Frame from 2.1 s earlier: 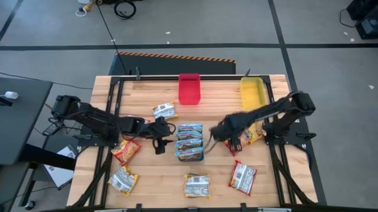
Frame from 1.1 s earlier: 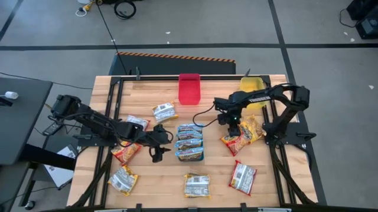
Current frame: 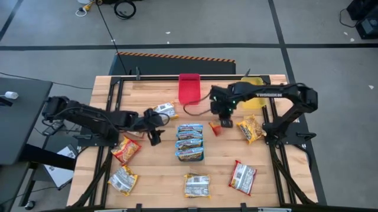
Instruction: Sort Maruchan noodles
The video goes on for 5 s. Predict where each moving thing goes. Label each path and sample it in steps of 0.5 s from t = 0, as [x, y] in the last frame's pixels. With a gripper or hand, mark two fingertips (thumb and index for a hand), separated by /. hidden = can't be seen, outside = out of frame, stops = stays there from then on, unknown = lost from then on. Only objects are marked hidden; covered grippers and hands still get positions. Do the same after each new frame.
red noodle packet: [219, 127] [208, 110] [196, 93] [187, 79] [183, 76] [183, 75] [189, 78] [191, 79] [191, 80] stops
robot's left gripper: [163, 124]/[165, 131] [160, 109]/[163, 116] [162, 108]/[165, 114] [163, 108]/[165, 114] [163, 94]/[167, 99] [167, 87]/[171, 92] [170, 85]/[173, 90] [172, 86]/[175, 91] [172, 86]/[175, 91] [169, 88]/[172, 93] [164, 92]/[167, 97]
robot's right gripper: [219, 120]/[219, 119] [198, 77]/[198, 77] [191, 74]/[191, 74] [188, 74]/[188, 74] [184, 72]/[184, 72] [186, 71]/[186, 71] [191, 74]/[191, 74] [192, 75]/[192, 74] [195, 74]/[196, 73] [192, 79]/[195, 75] [188, 76]/[190, 71]

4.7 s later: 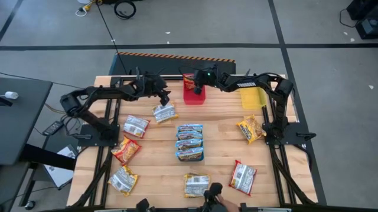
red noodle packet with white label: [136, 125] [136, 125] [136, 125] [137, 125] [139, 124] [146, 117] [156, 115] [165, 119] [178, 126] [184, 126] [188, 100]
robot's left gripper: [168, 87]/[171, 92] [159, 102]/[162, 107] [145, 131]/[146, 138] [134, 128]/[135, 135] [137, 127]/[137, 133] [145, 129]/[145, 129] [150, 117]/[150, 117] [158, 126]/[158, 126] [171, 130]/[171, 130] [177, 130]/[177, 130] [162, 116]/[161, 122]
robot's right gripper: [191, 79]/[193, 74] [186, 77]/[187, 72] [186, 90]/[187, 84] [187, 97]/[187, 91] [188, 101]/[188, 95] [189, 102]/[189, 96] [189, 108]/[189, 101] [179, 120]/[179, 109] [185, 130]/[180, 116] [184, 131]/[181, 122] [186, 106]/[186, 104]

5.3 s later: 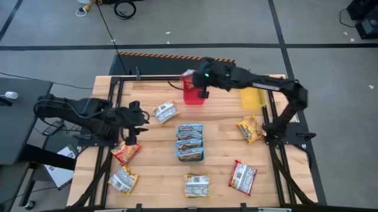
red noodle packet with white label: [190, 77] [191, 81] [191, 85] stops
red noodle packet: [126, 150] [126, 150] [126, 150] [126, 150] [126, 150] [126, 150] [126, 150] [130, 152] [137, 157] [137, 157] [148, 158]
robot's left gripper: [149, 123]/[149, 129] [155, 125]/[156, 131] [155, 125]/[156, 131] [155, 126]/[156, 131] [153, 130]/[153, 136] [148, 141]/[148, 147] [129, 159]/[131, 164] [124, 162]/[128, 166] [147, 176]/[148, 182] [123, 150]/[127, 154] [147, 149]/[150, 154]
robot's right gripper: [195, 78]/[195, 76] [196, 88]/[196, 87] [195, 89]/[195, 88] [192, 86]/[192, 82] [193, 88]/[194, 80] [191, 85]/[193, 77] [181, 126]/[181, 116] [195, 167]/[195, 156] [198, 174]/[199, 163] stops

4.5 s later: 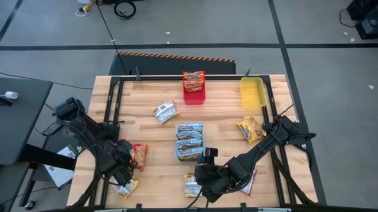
red noodle packet: [137, 157] [148, 158] [155, 158] [155, 160] [158, 161] [164, 161] [166, 160] [168, 153] [167, 149] [165, 147] [165, 139]
robot's left gripper: [123, 150]/[127, 154] [147, 149]/[150, 154] [139, 151]/[143, 156] [143, 158]/[148, 162] [148, 162]/[149, 163] [154, 157]/[154, 157] [162, 158]/[163, 158] [167, 154]/[167, 154] [167, 146]/[167, 147] [158, 149]/[159, 153] [139, 135]/[141, 142]
robot's right gripper: [198, 174]/[198, 164] [198, 175]/[199, 164] [197, 175]/[198, 164] [198, 176]/[199, 165] [195, 170]/[196, 160] [186, 162]/[187, 151] [171, 164]/[171, 152] [167, 163]/[167, 147] [168, 154]/[170, 143] [167, 150]/[168, 146] [163, 149]/[163, 146]

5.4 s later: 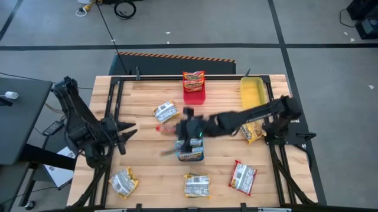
red noodle packet: [169, 129] [179, 100] [186, 88] [192, 84] [194, 83] [190, 85] [188, 87] [188, 88] [190, 90] stops
operator's right hand: outside outside outside outside [222, 211]/[226, 206] [215, 211]/[220, 204] [212, 208]/[217, 199] [211, 206]/[216, 196] outside outside outside
robot's left gripper: [136, 124]/[138, 130] [146, 133]/[148, 137] [163, 133]/[162, 139] [162, 127]/[162, 133] [162, 125]/[162, 131] [162, 119]/[162, 124] [162, 119]/[162, 124] [162, 119]/[162, 125] [162, 120]/[162, 128] [159, 140]/[157, 150] [151, 159]/[146, 168]
robot's right gripper: [171, 130]/[171, 126] [182, 97]/[182, 95] [186, 91]/[187, 88] [190, 88]/[191, 85] [195, 83]/[195, 81] [189, 86]/[189, 84] [189, 88]/[189, 85] [190, 85]/[191, 78] [187, 88]/[189, 77] [204, 140]/[205, 128] [231, 191]/[233, 180]

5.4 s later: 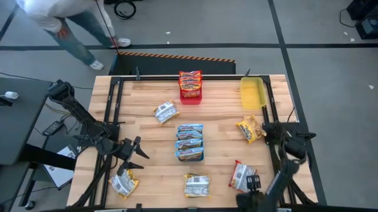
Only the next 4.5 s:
red noodle packet with white label: [243, 178] [235, 174] [224, 171] [206, 170] [199, 175] [199, 175] [199, 175] [199, 174] [199, 173] [197, 170]
black mat with orange-striped edges: [173, 74] [173, 74] [173, 74] [173, 74] [171, 72] [170, 59] [174, 42] [188, 43] [214, 40] [229, 42]
hand (person in white) on the left: [69, 33]/[67, 39] [73, 32]/[70, 38] [74, 32]/[71, 38] [72, 33]/[70, 39] [73, 32]/[70, 38] [95, 25]/[93, 31] [126, 18]/[125, 23] [160, 5]/[159, 10] [186, 7]/[183, 12] [219, 21]/[216, 26]
robot's left gripper: [149, 159]/[145, 169] [149, 159]/[145, 169] [150, 159]/[145, 169] [159, 171]/[154, 183] [174, 171]/[168, 186] [175, 175]/[170, 188] [176, 165]/[173, 178] [172, 173]/[168, 186] [167, 178]/[162, 193] [167, 178]/[163, 192]
robot's right gripper: [256, 198]/[254, 187] [252, 187]/[250, 179] [232, 178]/[233, 178] [218, 176]/[218, 176] [197, 172]/[197, 171] [206, 193]/[204, 187] [199, 193]/[197, 184] [200, 187]/[199, 179] [199, 183]/[199, 179] [199, 182]/[199, 176]

